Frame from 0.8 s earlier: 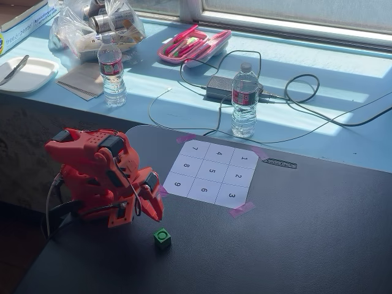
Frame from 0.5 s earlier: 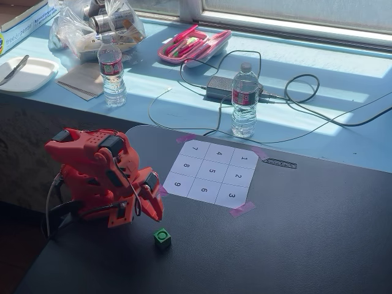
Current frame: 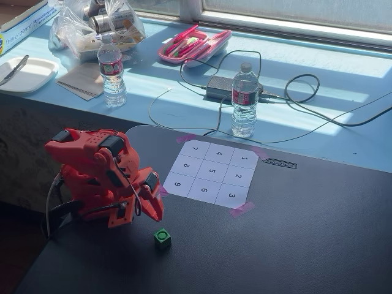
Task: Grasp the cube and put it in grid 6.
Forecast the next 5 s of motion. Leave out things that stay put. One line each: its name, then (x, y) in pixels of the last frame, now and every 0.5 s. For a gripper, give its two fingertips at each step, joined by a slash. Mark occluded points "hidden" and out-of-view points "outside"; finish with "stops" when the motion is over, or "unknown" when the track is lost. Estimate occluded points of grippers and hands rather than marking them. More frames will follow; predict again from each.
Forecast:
green cube: (162, 238) (162, 238) (162, 238) (162, 238) (162, 238) (162, 238) (162, 238) (162, 238) (160, 238) (160, 234) (178, 214)
gripper: (160, 221)/(160, 221) (160, 221)/(160, 221) (160, 220)/(160, 220) (161, 217)/(155, 216) (159, 215)/(150, 212) (160, 226)/(149, 217) (161, 238)/(146, 219) (163, 239)/(149, 222) (161, 241)/(152, 229) (161, 242)/(157, 237) (180, 222)/(174, 219)

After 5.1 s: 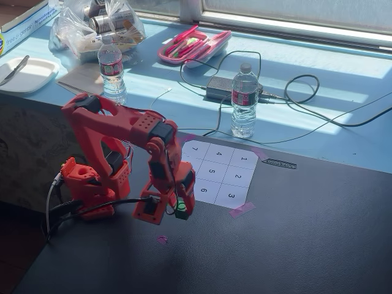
green cube: (183, 209) hidden hidden hidden hidden hidden hidden hidden (205, 183) stops
gripper: (185, 217)/(178, 214) (201, 193)/(193, 192) (203, 182)/(195, 182) (205, 183)/(198, 183) (205, 186)/(189, 186) (213, 181)/(197, 181) (201, 191)/(201, 191) (180, 214)/(180, 214) (175, 217)/(175, 217) (170, 218)/(170, 218) (165, 223)/(165, 223)

